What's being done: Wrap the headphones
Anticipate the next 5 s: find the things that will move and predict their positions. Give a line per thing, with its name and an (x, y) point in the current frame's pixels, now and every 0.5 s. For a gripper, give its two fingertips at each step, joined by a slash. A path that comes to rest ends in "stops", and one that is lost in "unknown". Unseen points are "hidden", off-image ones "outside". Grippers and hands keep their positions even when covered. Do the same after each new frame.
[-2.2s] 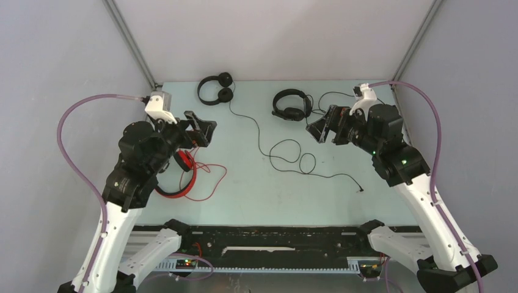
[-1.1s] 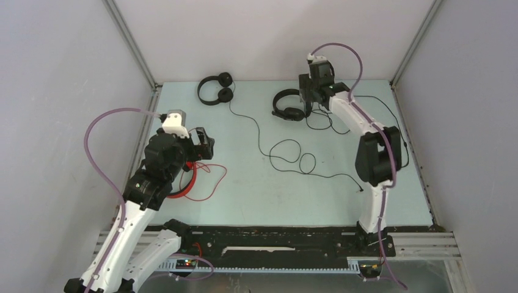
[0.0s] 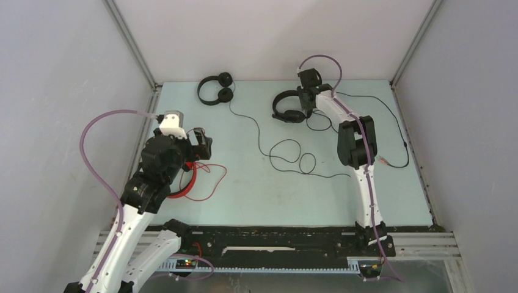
black headset with microphone and cable: (292, 107) (281, 111) (271, 132) (267, 134) (268, 132) (265, 136) (261, 137) (254, 137) (243, 137) (242, 142) (246, 144)
robot's left gripper: (185, 139)/(210, 139) (190, 141)/(215, 140) (208, 125)/(230, 126) (218, 119)/(238, 131) (226, 103)/(247, 125) (235, 97)/(251, 115) (242, 103)/(249, 110) (240, 109)/(241, 110) (217, 113)/(217, 113) (223, 131)/(223, 132) (228, 136)/(228, 136)
robot's right gripper: (306, 108)/(312, 106) (297, 103)/(303, 101) (288, 130)/(293, 127) (283, 132)/(288, 131) (274, 134)/(276, 135) (270, 139)/(272, 140) (268, 141)/(270, 142) (275, 122)/(281, 128) (279, 124)/(287, 115) (258, 134)/(267, 125) (248, 147)/(256, 142)

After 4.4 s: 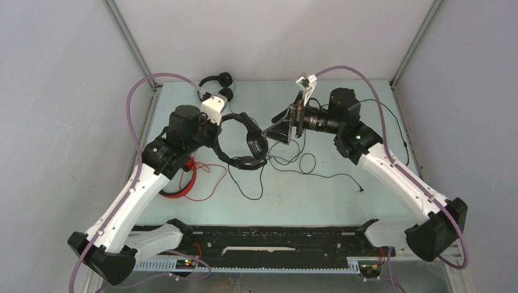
black headset with microphone and cable: (240, 142) (245, 144) (248, 146) (248, 146) (248, 146) (248, 148) (241, 145) (236, 133) (231, 120) (231, 115) (231, 114)
robot's left gripper: (220, 129)/(221, 129) (228, 136)/(228, 136) (224, 134)/(232, 139) (224, 131)/(235, 138) (225, 125)/(234, 132) (230, 129)/(233, 131) (225, 131)/(225, 131) (201, 112)/(201, 112) (200, 110)/(200, 110) (204, 109)/(204, 109) (205, 107)/(205, 107)
robot's right gripper: (262, 132)/(271, 120) (247, 146)/(256, 139) (250, 146)/(258, 144) (249, 142)/(256, 142) (252, 146)/(258, 145) (253, 146)/(258, 145) (256, 143)/(264, 139) (273, 136)/(286, 126) (255, 150)/(266, 139) (253, 151)/(263, 140) (239, 162)/(249, 150)

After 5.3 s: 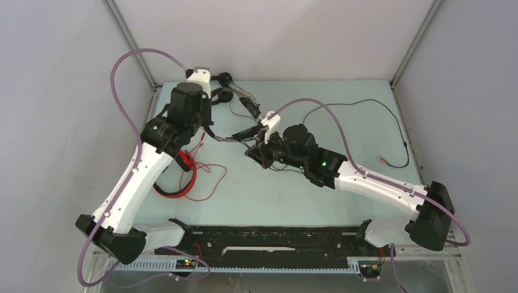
black headset with microphone and cable: (231, 114) (223, 110) (217, 105) (218, 98) (220, 91) (221, 84) (220, 71) (222, 73) (228, 90) (245, 138) (246, 176)
robot's left gripper: (206, 109)/(206, 109) (206, 119)/(206, 119) (192, 107)/(192, 107) (192, 101)/(192, 101) (201, 103)/(201, 103) (198, 88)/(198, 88) (197, 76)/(197, 76) (201, 76)/(201, 76) (208, 86)/(208, 86) (238, 127)/(238, 127) (241, 158)/(241, 158)
robot's right gripper: (247, 151)/(247, 151) (273, 125)/(273, 125) (295, 128)/(295, 128) (330, 99)/(342, 103) (286, 130)/(300, 121) (256, 150)/(265, 135) (240, 165)/(248, 149) (246, 166)/(249, 161) (257, 158)/(257, 158) (263, 141)/(263, 141) (272, 123)/(272, 123)

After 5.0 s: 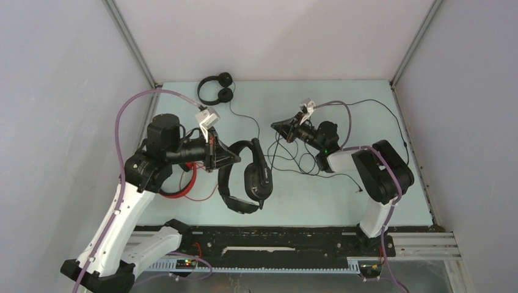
black headset with microphone and cable: (246, 176) (248, 177) (245, 181) (237, 177) (225, 151) (220, 135) (229, 120) (236, 122) (240, 118) (250, 138) (253, 153)
robot's left gripper: (241, 158)/(241, 158) (239, 161)/(239, 161) (235, 168)/(235, 168) (220, 163)/(220, 163) (199, 143)/(199, 143) (193, 131)/(193, 131) (205, 116)/(205, 116) (215, 119)/(215, 119) (222, 113)/(222, 113) (239, 128)/(239, 128) (245, 144)/(245, 144)
robot's right gripper: (272, 123)/(272, 123) (282, 113)/(282, 113) (278, 107)/(278, 107) (260, 130)/(260, 130) (258, 145)/(258, 145) (285, 146)/(298, 141) (266, 160)/(273, 140) (257, 157)/(261, 141) (255, 160)/(257, 153) (261, 141)/(261, 141) (261, 142)/(262, 138)

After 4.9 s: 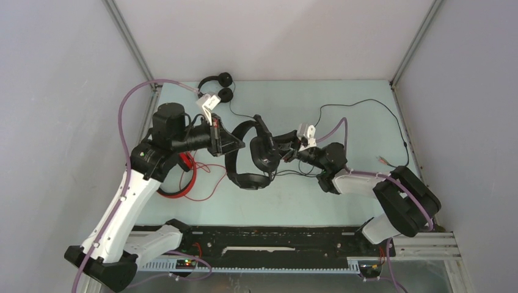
black headset with microphone and cable: (253, 154) (253, 146) (252, 134) (252, 136) (252, 158) (252, 171) (246, 163) (243, 156) (242, 157) (255, 153) (268, 149)
robot's left gripper: (245, 144)/(245, 144) (243, 138)/(243, 138) (241, 128)/(241, 128) (241, 125)/(241, 125) (243, 151)/(243, 151) (240, 164)/(240, 164) (228, 149)/(228, 149) (225, 140)/(225, 140) (223, 141)/(223, 141) (242, 134)/(242, 134) (257, 139)/(257, 139)
robot's right gripper: (261, 141)/(262, 138) (248, 158)/(250, 150) (242, 169)/(244, 159) (245, 160)/(245, 160) (258, 142)/(258, 142) (268, 129)/(268, 129) (273, 133)/(273, 133) (269, 143)/(269, 143) (276, 129)/(276, 129) (274, 125)/(274, 125) (262, 115)/(262, 115)

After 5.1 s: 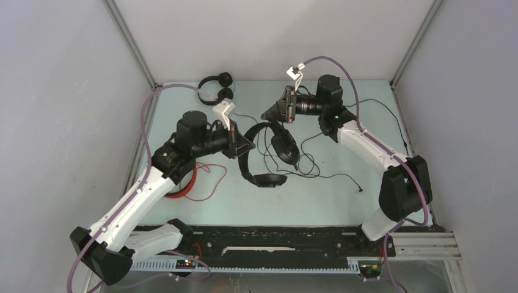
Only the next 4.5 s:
black headset with microphone and cable: (269, 155) (258, 159) (249, 158) (244, 147) (241, 136) (234, 120) (237, 113) (241, 111) stops
robot's left gripper: (255, 145)/(255, 145) (241, 144)/(241, 144) (231, 140)/(231, 140) (222, 133)/(222, 133) (217, 130)/(217, 130) (213, 117)/(213, 117) (211, 113)/(211, 113) (216, 111)/(216, 111) stops
robot's right gripper: (262, 116)/(262, 116) (276, 119)/(276, 119) (275, 131)/(275, 131) (258, 130)/(258, 130) (245, 136)/(246, 136) (238, 147)/(238, 147) (243, 158)/(244, 156) (243, 167)/(245, 161) (245, 176)/(247, 168) (249, 176)/(249, 176)

